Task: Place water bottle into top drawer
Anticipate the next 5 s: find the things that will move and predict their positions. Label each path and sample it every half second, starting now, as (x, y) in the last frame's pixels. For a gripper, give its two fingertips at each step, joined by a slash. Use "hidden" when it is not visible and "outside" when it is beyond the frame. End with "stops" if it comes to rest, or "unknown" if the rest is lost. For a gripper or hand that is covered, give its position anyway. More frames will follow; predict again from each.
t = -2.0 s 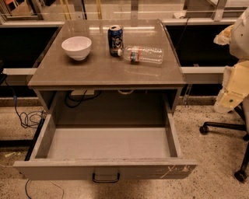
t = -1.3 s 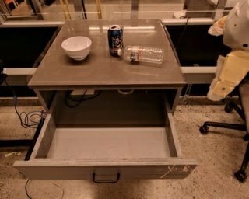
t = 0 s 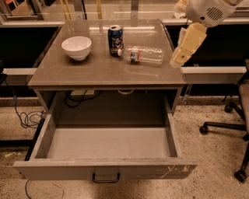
robot gripper: (174, 65)/(175, 15) (165, 61)/(167, 17) (163, 60)/(165, 24) (162, 60)/(165, 30) (156, 60)/(161, 34) (153, 61)/(157, 34) (144, 61)/(149, 37) (141, 65)/(146, 41) (143, 70)/(148, 45) (143, 66)/(146, 50) (144, 64)/(145, 52)

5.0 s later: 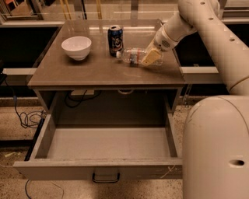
clear plastic water bottle: (141, 56) (141, 56) (143, 57) (154, 55) (163, 63) (166, 73) (162, 74) (151, 88) (137, 106) (122, 110) (117, 111)
robot gripper: (144, 64)/(145, 52) (144, 64)/(146, 52) (146, 65)/(148, 52) (157, 64)/(160, 51) (164, 73)/(169, 59) (167, 83)/(172, 68) (162, 84)/(168, 70) (151, 98)/(157, 82) (139, 116)/(144, 100) (123, 119)/(127, 104) (118, 120)/(121, 105)

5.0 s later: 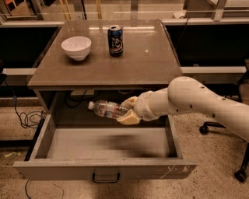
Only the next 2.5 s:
clear plastic water bottle: (117, 111) (111, 120) (109, 128) stops
robot gripper: (118, 120)/(121, 105) (114, 128)/(117, 114) (111, 136)/(114, 122) (111, 136)/(114, 122) (111, 137)/(113, 122) (110, 139)/(113, 122)

